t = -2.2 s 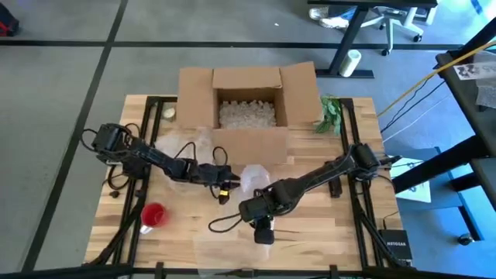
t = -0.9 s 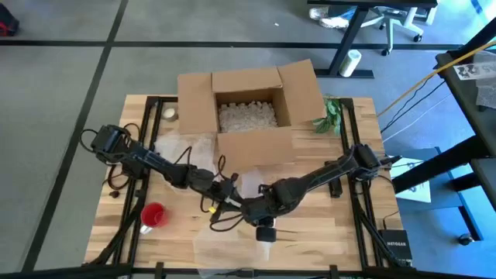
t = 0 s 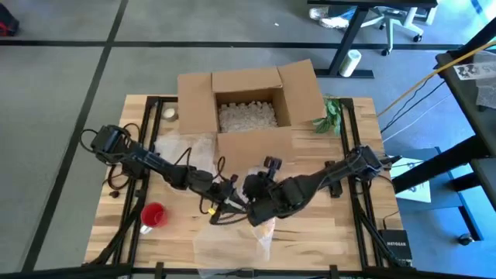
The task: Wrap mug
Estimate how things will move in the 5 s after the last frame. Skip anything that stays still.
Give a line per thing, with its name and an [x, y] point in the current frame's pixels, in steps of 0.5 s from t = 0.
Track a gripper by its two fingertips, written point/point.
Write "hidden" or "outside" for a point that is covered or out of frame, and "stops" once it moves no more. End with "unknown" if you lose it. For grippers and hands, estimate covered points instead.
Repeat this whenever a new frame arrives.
bubble wrap sheet: [235, 223] [234, 226] [234, 227] [234, 229] [234, 230] [233, 230] [234, 230] [241, 230] [253, 228] [254, 226] [257, 226]
left gripper: [250, 207]/[247, 212] [247, 209]/[245, 214] [241, 215]/[239, 221] [234, 222]/[233, 228] [226, 227]/[224, 233] [215, 225]/[211, 232] [211, 225]/[208, 229] [225, 221]/[223, 224] [242, 212]/[241, 215] [246, 208]/[245, 212] [252, 210]/[251, 213]
right gripper: [246, 190]/[244, 194] [245, 203]/[244, 207] [246, 207]/[246, 210] [247, 210]/[247, 214] [248, 212]/[248, 216] [247, 212]/[247, 216] [247, 212]/[247, 216] [247, 212]/[247, 216] [247, 212]/[247, 216] [248, 208]/[247, 219] [251, 204]/[249, 219]

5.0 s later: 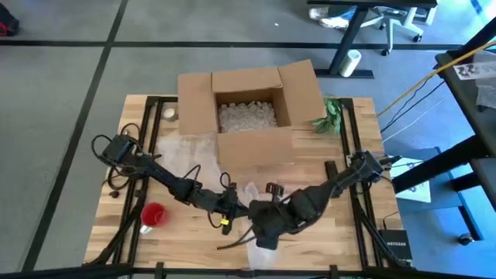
left gripper: [252, 210]/[251, 213] [238, 215]/[237, 218] [232, 216]/[231, 219] [239, 216]/[237, 219] [244, 217]/[243, 220] [250, 219]/[248, 222] [252, 220]/[251, 224] [252, 221]/[250, 224] [251, 220]/[250, 223] [251, 220]/[250, 223] [238, 226]/[237, 229]
right gripper: [251, 204]/[249, 219] [250, 208]/[249, 218] [250, 212]/[249, 218] [250, 213]/[249, 218] [250, 213]/[249, 218] [250, 213]/[249, 218] [256, 210]/[254, 218] [272, 219]/[268, 231] [265, 219]/[260, 229] [254, 211]/[251, 217] [249, 209]/[246, 213]

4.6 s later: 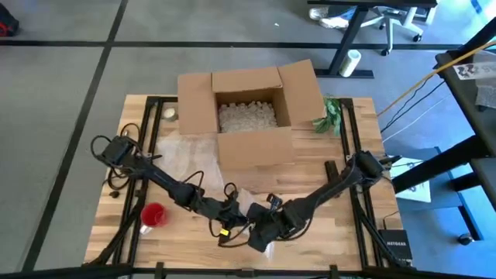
left gripper: [251, 220]/[250, 223] [235, 227]/[233, 230] [232, 214]/[230, 216] [245, 218]/[243, 220] [243, 223]/[242, 226] [231, 213]/[230, 216] [238, 216]/[237, 219] [243, 220]/[241, 223] [250, 222]/[246, 230] [252, 219]/[249, 227] [248, 219]/[245, 227]
right gripper: [252, 209]/[249, 215] [248, 208]/[246, 213] [257, 216]/[257, 221] [258, 216]/[258, 221] [257, 216]/[257, 221] [256, 216]/[256, 221] [255, 216]/[255, 221] [254, 217]/[254, 222] [251, 216]/[251, 221] [246, 216]/[245, 221] [241, 215]/[241, 220]

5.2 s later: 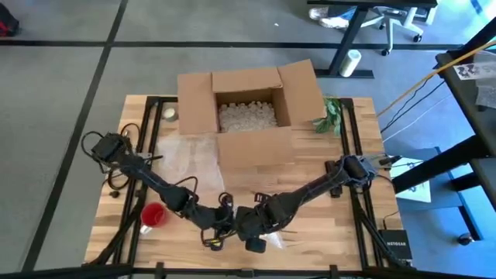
left gripper: [244, 221]/[242, 228] [229, 225]/[227, 229] [228, 220]/[226, 224] [237, 220]/[236, 223] [242, 225]/[240, 228] [246, 226]/[244, 229] [249, 227]/[247, 230] [246, 230]/[244, 233] [240, 233]/[238, 236] [235, 232]/[233, 236] [236, 227]/[234, 234]
right gripper: [240, 215]/[239, 219] [238, 215]/[237, 220] [241, 221]/[241, 225] [245, 224]/[245, 229] [243, 226]/[243, 230] [238, 224]/[238, 229] [236, 222]/[236, 227] [238, 224]/[237, 229] [239, 227]/[239, 232] [234, 225]/[233, 230] [228, 216]/[226, 222]

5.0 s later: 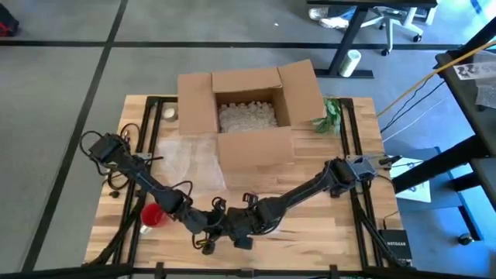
bubble wrap sheet: [254, 217] [252, 215] [252, 214] [252, 211] [252, 208] [252, 207] [250, 206] [247, 205] [242, 205] [237, 207] [237, 207]
yellow mug: hidden [247, 211] [247, 210] [246, 208] [246, 204] [246, 204] [245, 202] [245, 201] hidden hidden hidden
left gripper: [236, 227]/[234, 234] [237, 224]/[235, 229] [239, 224]/[238, 227] [240, 220]/[239, 223] [240, 215]/[239, 219] [240, 215]/[239, 219] [239, 215]/[238, 218] [239, 214]/[238, 217] [239, 213]/[238, 216] [234, 211]/[233, 214] [223, 210]/[222, 213]
right gripper: [228, 216]/[226, 222] [240, 207]/[237, 215] [259, 207]/[255, 217] [266, 206]/[261, 216] [267, 200]/[262, 210] [274, 197]/[269, 205] [268, 198]/[265, 202] [255, 195]/[252, 199] [243, 190]/[241, 195] [239, 191]/[237, 196] [237, 195]/[236, 200]

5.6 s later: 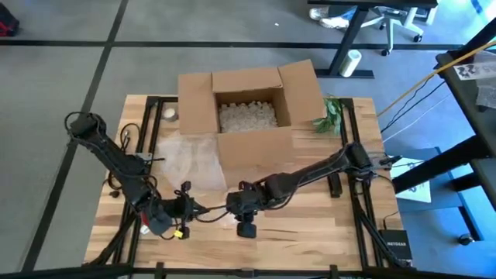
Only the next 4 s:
bubble wrap sheet: [237, 208] [240, 206] [241, 202] [239, 196] [238, 192] stops
left gripper: [210, 209]/[208, 212] [207, 202]/[205, 205] [204, 197]/[202, 199] [204, 197]/[203, 200] [206, 197]/[204, 199] [208, 195]/[206, 198] [209, 192]/[208, 194] [211, 185]/[210, 188] [213, 179]/[212, 181]
right gripper: [235, 201]/[234, 205] [237, 202]/[236, 206] [238, 202]/[238, 207] [236, 200]/[236, 205] [235, 200]/[234, 209] [244, 210]/[240, 223] [257, 219]/[252, 230] [259, 211]/[257, 218] [261, 202]/[261, 206]

